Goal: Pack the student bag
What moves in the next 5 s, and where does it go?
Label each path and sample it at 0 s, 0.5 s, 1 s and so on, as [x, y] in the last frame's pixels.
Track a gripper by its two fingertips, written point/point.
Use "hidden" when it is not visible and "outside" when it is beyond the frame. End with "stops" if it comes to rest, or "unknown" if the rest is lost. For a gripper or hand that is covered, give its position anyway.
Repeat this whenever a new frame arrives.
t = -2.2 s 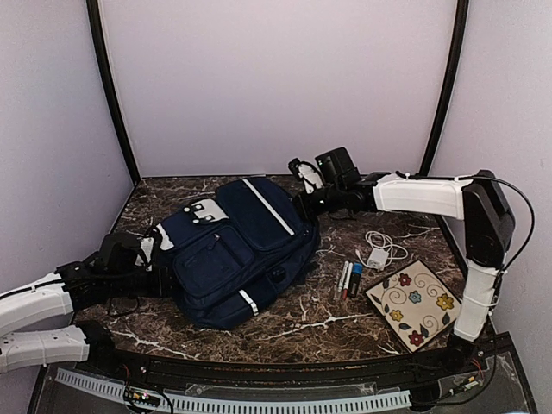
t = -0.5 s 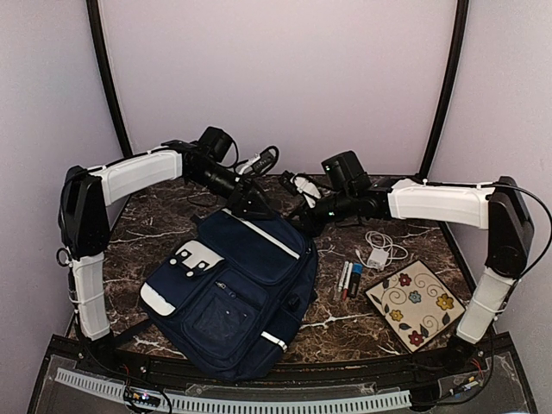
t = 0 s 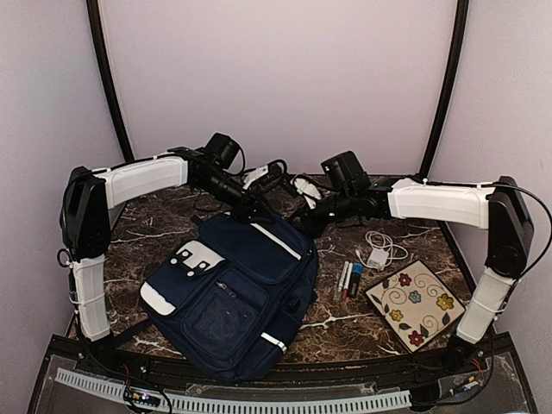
black highlighter with blue cap: [354, 280] [354, 280] [354, 280] [354, 280] [354, 280] [354, 280] [354, 280] [351, 267] [323, 223] [289, 209] [299, 222]
left gripper: [263, 223]/[273, 217] [263, 224]/[269, 220] [255, 220]/[260, 216] [251, 222]/[256, 217] [248, 220]/[254, 216] [249, 220]/[254, 216] [250, 221]/[255, 216] [242, 215]/[248, 210] [230, 215]/[239, 211] [228, 205]/[237, 201] [228, 213]/[235, 207]
right gripper: [290, 223]/[287, 218] [303, 233]/[300, 228] [299, 272]/[298, 267] [287, 283]/[285, 278] [348, 254]/[340, 245] [357, 269]/[347, 264] [359, 283]/[347, 282] [353, 270]/[343, 267] [320, 223]/[316, 218] [285, 208]/[282, 203] [295, 222]/[291, 216]

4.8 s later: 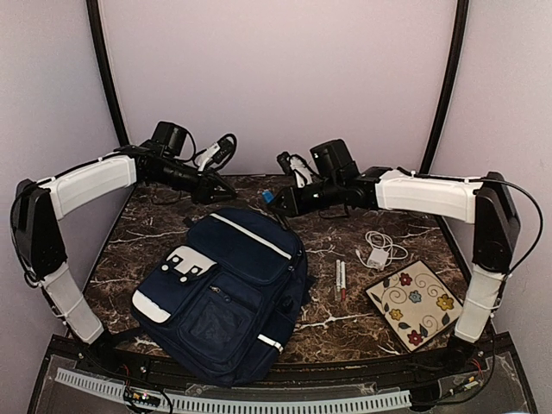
navy blue backpack: [224, 297] [224, 298] [223, 305] [221, 306] [221, 306] [221, 306] [222, 306] [222, 308] [223, 308] [224, 308] [237, 302]
black highlighter with blue cap: [276, 210] [313, 234] [286, 239] [280, 204] [266, 210] hidden hidden hidden hidden hidden hidden
left gripper: [230, 199]/[236, 194] [226, 224]/[233, 219] [223, 225]/[229, 220] [228, 219]/[232, 215] [227, 219]/[231, 215] [228, 219]/[232, 215] [231, 218]/[235, 214] [206, 210]/[209, 205] [142, 284]/[147, 280] [139, 316]/[148, 307] [166, 290]/[170, 283]
right gripper: [273, 210]/[269, 204] [309, 233]/[305, 228] [282, 238]/[278, 233] [275, 203]/[271, 198] [261, 210]/[258, 205] [256, 222]/[253, 217] [253, 233]/[251, 227] [258, 243]/[255, 237] [259, 244]/[256, 238] [259, 244]/[256, 238] [267, 245]/[264, 239]

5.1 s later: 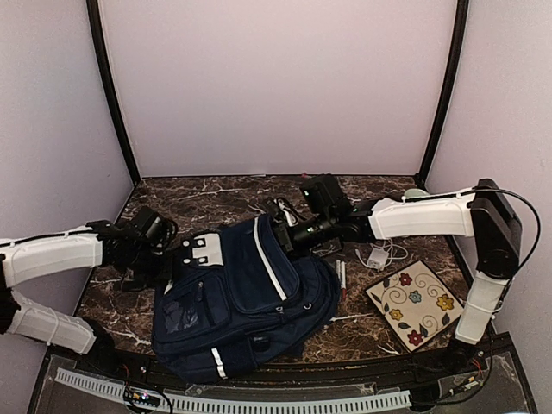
navy blue backpack: [241, 300] [233, 295] [233, 295] [233, 295] [233, 295] [233, 295] [230, 292] [227, 288] stops
left gripper: [173, 281]/[176, 275] [201, 178]/[202, 173] [256, 241]/[259, 231] [266, 280]/[276, 268] [268, 301]/[280, 292] [261, 296]/[268, 291] [243, 292]/[249, 287] [239, 285]/[244, 281] [231, 285]/[235, 281] stops
right gripper: [269, 246]/[267, 240] [257, 243]/[255, 237] [254, 246]/[253, 240] [254, 246]/[253, 240] [256, 246]/[254, 240] [258, 247]/[256, 241] [258, 247]/[257, 239] [257, 244]/[255, 233] [294, 233]/[290, 227] [325, 260]/[315, 258] [347, 279]/[334, 279]

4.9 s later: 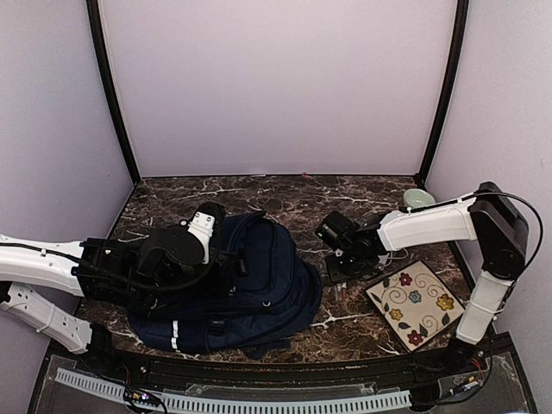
white pen with clear cap: [338, 280] [346, 278] [348, 278] [345, 271] [334, 242] [290, 218] [253, 251] stops
white marker with red cap: [343, 281] [352, 278] [354, 278] [355, 278] [355, 278] [355, 278] [355, 278] [355, 278] [355, 278] [355, 277] [349, 272]
right gripper: [346, 279]/[332, 279] [351, 277]/[340, 277] [351, 276]/[338, 276] [348, 272]/[337, 272] [336, 243]/[330, 240] [289, 217]/[287, 213] [254, 249]/[252, 243] [258, 245]/[254, 235] [326, 269]/[315, 266] [359, 281]/[346, 282] [351, 275]/[343, 276]

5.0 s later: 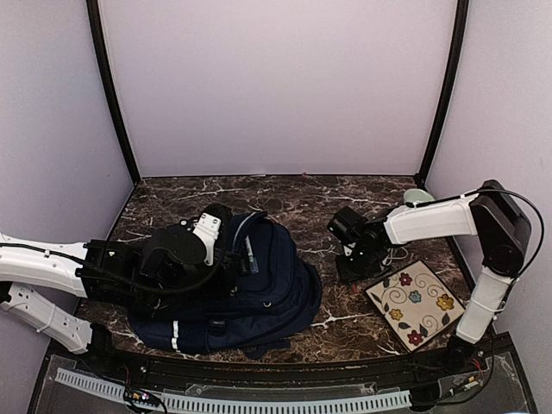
white marker with red cap: [353, 274] [313, 246] [248, 253] [240, 249] [244, 252] hidden hidden hidden hidden hidden hidden
left gripper: [233, 285]/[237, 281] [233, 285]/[237, 281] [233, 285]/[237, 281] [229, 285]/[233, 281] [229, 288]/[233, 283] [235, 287]/[250, 264] [226, 293]/[234, 279] [220, 296]/[224, 289] [225, 295]/[229, 288] [231, 305]/[236, 298] [235, 316]/[239, 310]
right gripper: [354, 278]/[347, 279] [314, 250]/[310, 247] [251, 253]/[248, 248] [241, 250]/[239, 245] [248, 248]/[246, 237] [271, 269]/[268, 260] [250, 298]/[246, 290] [238, 316]/[234, 309] [250, 311]/[245, 305] [253, 303]/[250, 297] [254, 295]/[251, 289]

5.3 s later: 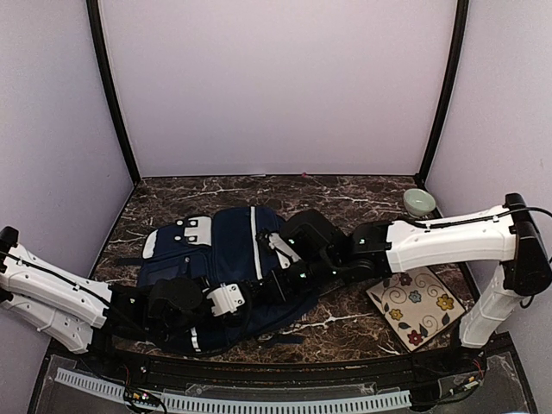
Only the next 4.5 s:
navy blue backpack: [227, 279] [228, 279] [230, 279] [231, 279] [233, 262] [235, 259] [236, 258] [234, 258] [225, 259] [215, 262]
left gripper: [235, 317]/[239, 310] [230, 316]/[235, 309] [224, 313]/[228, 306] [217, 309]/[218, 303] [193, 243]/[193, 238] [204, 257]/[205, 252] [220, 281]/[223, 276] [231, 300]/[234, 294] [225, 303]/[229, 297] [206, 314]/[210, 308]
right gripper: [256, 292]/[254, 287] [292, 261]/[289, 256] [295, 253]/[293, 247] [298, 256]/[296, 251] [252, 291]/[249, 286] [264, 282]/[261, 277] [284, 268]/[282, 262] [292, 261]/[290, 256] [265, 277]/[264, 272] [241, 292]/[239, 286]

